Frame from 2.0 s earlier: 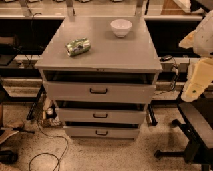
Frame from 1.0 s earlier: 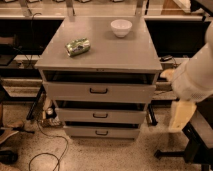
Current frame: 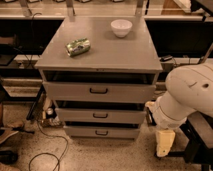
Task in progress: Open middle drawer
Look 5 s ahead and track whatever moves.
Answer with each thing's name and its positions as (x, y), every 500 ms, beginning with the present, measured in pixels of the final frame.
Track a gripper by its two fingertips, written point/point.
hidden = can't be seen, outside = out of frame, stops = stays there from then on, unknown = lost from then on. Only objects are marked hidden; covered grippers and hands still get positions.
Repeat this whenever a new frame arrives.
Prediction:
robot gripper: (146, 105)/(161, 155) (144, 106)/(155, 154) (141, 108)/(148, 154) (139, 110)/(143, 153) (139, 111)/(142, 150) (138, 110)/(140, 144) (135, 108)/(135, 139) (130, 106)/(130, 137) (126, 105)/(125, 134) (124, 106)/(122, 131) (124, 109)/(121, 127)

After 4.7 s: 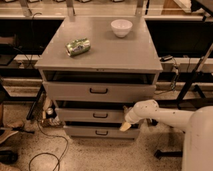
grey drawer with black handle: (101, 112) (100, 114) (100, 115) (100, 115) (100, 116) (100, 118) stops
robot gripper: (124, 107)/(121, 130) (124, 109)/(121, 126) (124, 112)/(122, 123) (124, 112)/(122, 123) (124, 115)/(123, 125) (125, 117)/(123, 128) (125, 118)/(123, 129) (125, 118)/(123, 129) (125, 118)/(124, 129) (126, 119)/(125, 132) (128, 115)/(126, 138)

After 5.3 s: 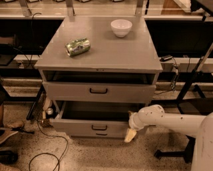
grey drawer with black handle: (100, 119) (100, 119) (100, 119) (100, 120) (100, 122) (99, 124) (99, 126) (99, 127) (99, 128) (99, 130) (99, 131)
robot gripper: (129, 112)/(126, 141) (128, 114)/(128, 144) (128, 118)/(129, 143) (131, 122)/(130, 138) (132, 127)/(132, 139) (133, 132)/(133, 142) (134, 135)/(134, 146) (135, 137)/(134, 148) (135, 140)/(134, 152) (136, 143)/(134, 155) (136, 144)/(134, 157)

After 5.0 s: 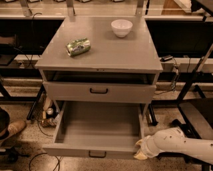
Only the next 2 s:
robot gripper: (136, 144)/(134, 157) (136, 144)/(134, 157) (136, 144)/(134, 157) (138, 141)/(136, 163) (145, 132)/(141, 168)

